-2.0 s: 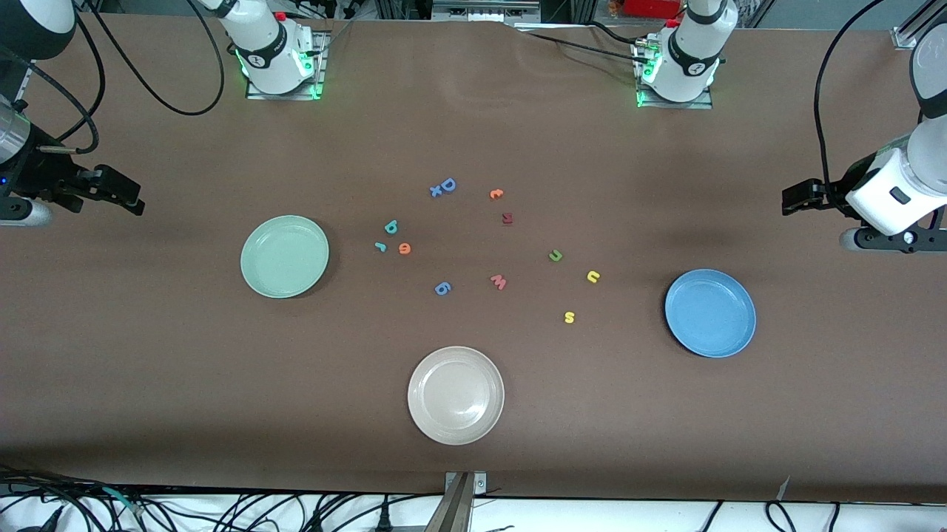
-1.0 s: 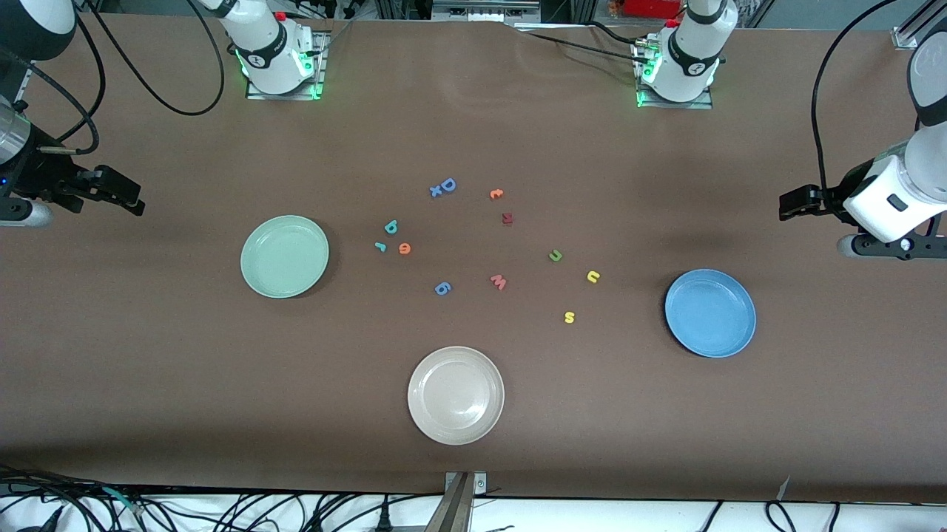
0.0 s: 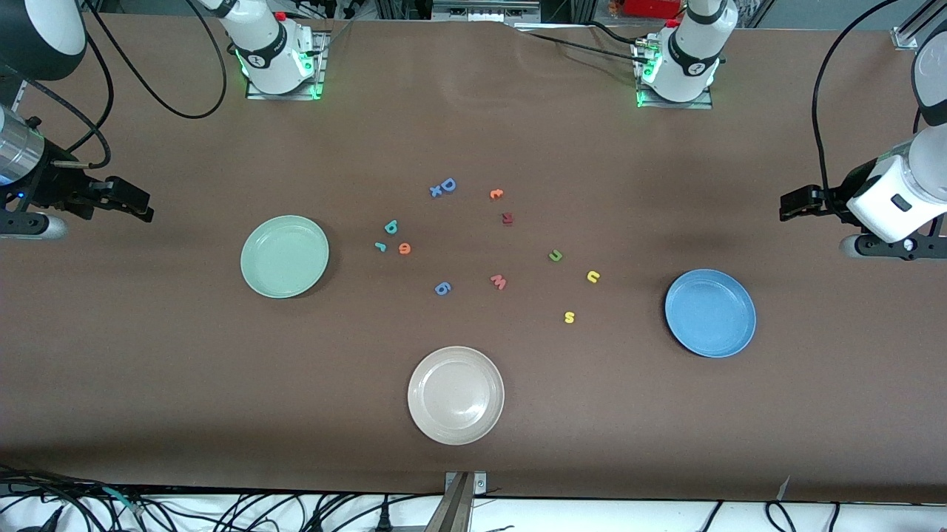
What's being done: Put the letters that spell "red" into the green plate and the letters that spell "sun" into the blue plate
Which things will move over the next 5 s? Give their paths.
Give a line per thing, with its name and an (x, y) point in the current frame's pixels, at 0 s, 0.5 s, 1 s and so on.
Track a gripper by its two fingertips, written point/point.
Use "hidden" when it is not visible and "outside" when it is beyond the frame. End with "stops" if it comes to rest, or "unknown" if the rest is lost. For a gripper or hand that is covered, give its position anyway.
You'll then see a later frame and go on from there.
robot's left gripper: (782, 214)/(837, 214) (782, 214)/(837, 214) (782, 214)/(837, 214) (782, 214)/(837, 214) (782, 214)/(837, 214) (782, 214)/(837, 214) (782, 214)/(837, 214) (782, 214)/(837, 214) (782, 215)/(837, 215) (768, 227)/(821, 228) (680, 262)/(723, 265)
robot's right gripper: (94, 215)/(149, 217) (94, 215)/(149, 217) (95, 215)/(149, 218) (99, 217)/(153, 220) (118, 215)/(171, 216) (121, 214)/(174, 214) (121, 214)/(174, 214) (121, 213)/(174, 214) (121, 212)/(174, 213) (123, 212)/(176, 212) (187, 224)/(237, 221)

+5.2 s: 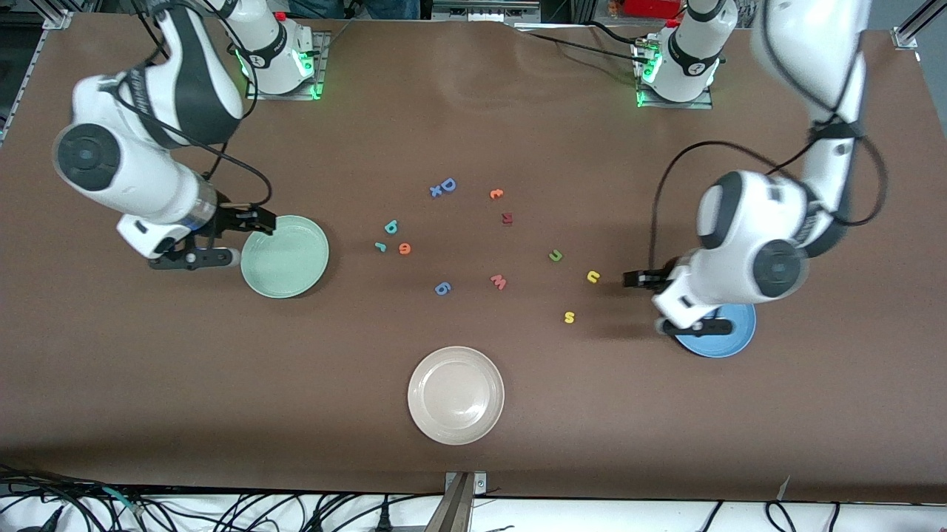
orange letter e: (404, 248) (404, 248) (404, 248) (404, 248) hidden hidden hidden hidden (291, 260) stops
yellow letter u: (593, 276) hidden hidden hidden hidden hidden hidden hidden hidden (706, 296) hidden
robot's left gripper: (632, 279)/(674, 279) (570, 293)/(608, 293) (576, 286)/(612, 285) (576, 274)/(605, 274) (579, 273)/(600, 273) (583, 274)/(596, 274) (584, 276)/(596, 276) (644, 283)/(657, 284) (711, 284)/(724, 286) (697, 290)/(725, 296) (614, 295)/(653, 300)
robot's right gripper: (220, 233)/(267, 230) (300, 235)/(339, 238) (350, 234)/(387, 238) (382, 243)/(413, 246) (394, 246)/(421, 248) (404, 250)/(414, 250) (351, 261)/(363, 262) (287, 253)/(301, 255) (301, 244)/(339, 253) (356, 231)/(389, 246) (370, 240)/(390, 250)

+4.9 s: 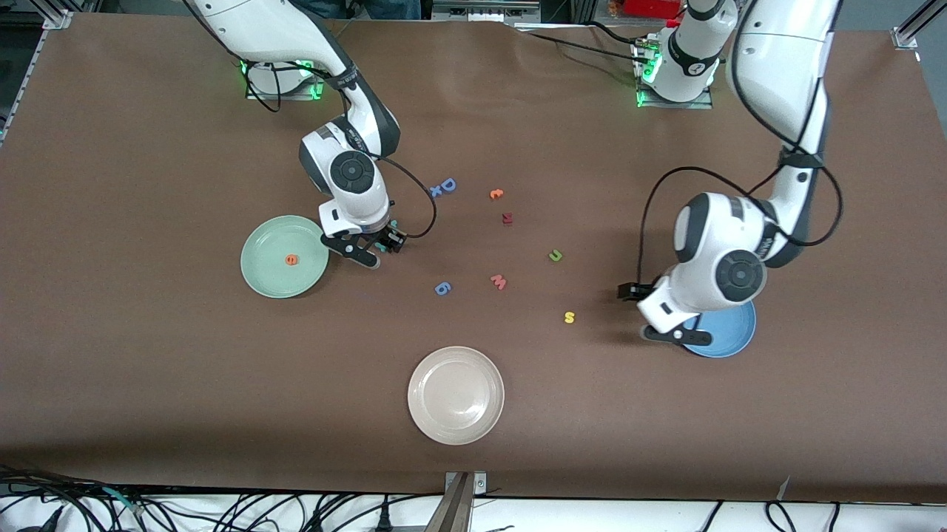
teal letter r: (380, 247) (380, 247) hidden hidden hidden hidden (303, 260) (303, 260) (303, 260) (303, 260) hidden
yellow letter s: (570, 316) (570, 316) hidden hidden hidden hidden hidden hidden (691, 321) stops
robot's left gripper: (624, 295)/(664, 299) (569, 293)/(607, 298) (556, 306)/(593, 310) (558, 313)/(587, 315) (567, 317)/(579, 318) (584, 326)/(594, 327) (656, 321)/(666, 323) (694, 314)/(706, 316) (670, 307)/(707, 314) (596, 285)/(635, 291) (552, 251)/(590, 255)
robot's right gripper: (369, 239)/(390, 249) (372, 240)/(390, 251) (376, 243)/(386, 249) (343, 253)/(353, 259) (292, 253)/(305, 258) (300, 241)/(336, 255) (360, 224)/(389, 243) (378, 224)/(401, 245) (391, 224)/(401, 234) (384, 230)/(392, 237) (315, 238)/(325, 244)

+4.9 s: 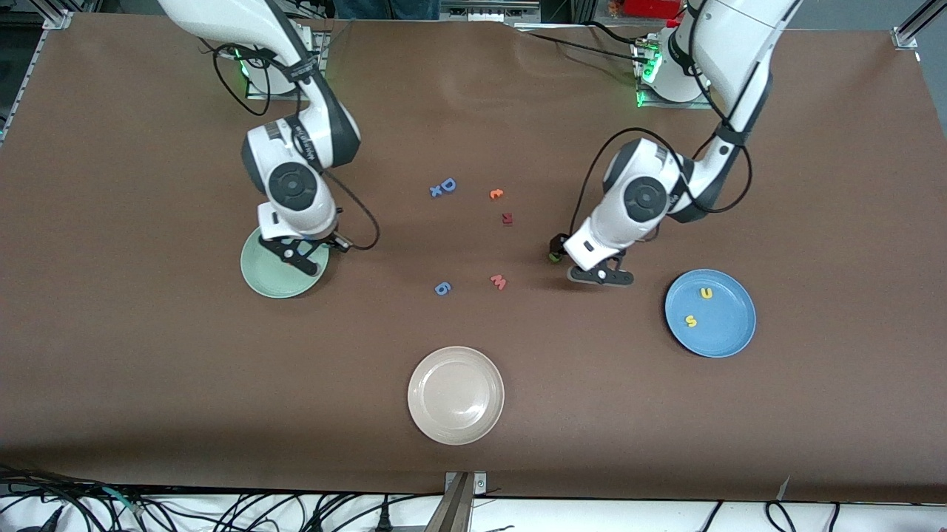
green letter n: (555, 256) hidden hidden hidden (537, 208) hidden hidden hidden hidden hidden hidden
robot's left gripper: (558, 255)/(595, 259) (544, 248)/(582, 249) (535, 249)/(569, 250) (540, 257)/(563, 257) (546, 260)/(557, 260) (551, 261)/(560, 261) (550, 258)/(562, 258) (523, 229)/(551, 228) (519, 208)/(547, 209) stops
robot's right gripper: (324, 237)/(333, 243) (297, 236)/(310, 243) (279, 236)/(317, 252) (261, 239)/(306, 252) (141, 243)/(190, 249) (113, 233)/(164, 238) (92, 215)/(146, 220) (82, 190)/(139, 192) (65, 188)/(121, 188) (74, 188)/(130, 189) (84, 188)/(139, 191)

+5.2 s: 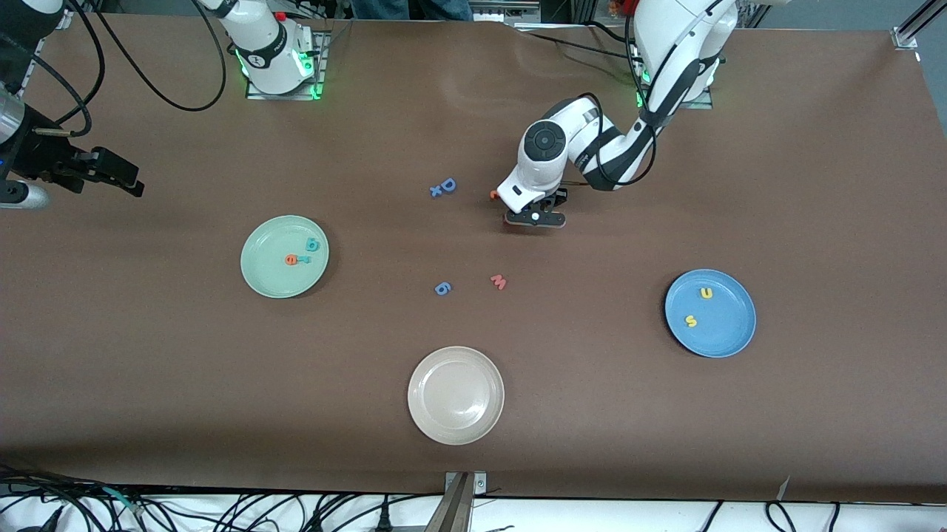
robot's left gripper: (521, 204)/(538, 205) (523, 204)/(536, 205) (540, 222)/(553, 222) (623, 263)/(638, 264) (714, 286)/(729, 288) (711, 300)/(742, 303) (740, 298)/(786, 301) (770, 283)/(820, 284) (772, 284)/(822, 285) (771, 284)/(821, 285) (781, 279)/(833, 279)

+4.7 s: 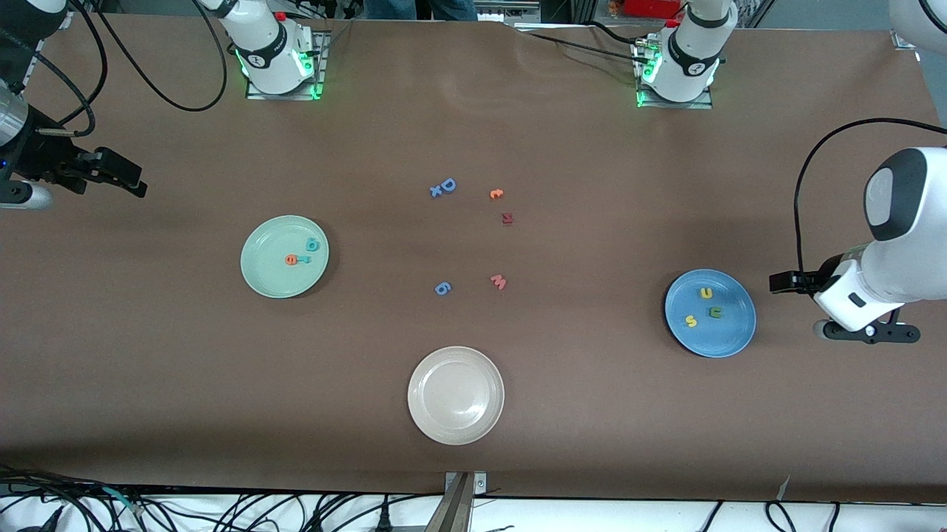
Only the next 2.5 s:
robot's left gripper: (774, 284)/(824, 285) (779, 278)/(831, 278) (788, 266)/(840, 262) (800, 235)/(856, 230) (809, 205)/(868, 199) (816, 192)/(874, 187)

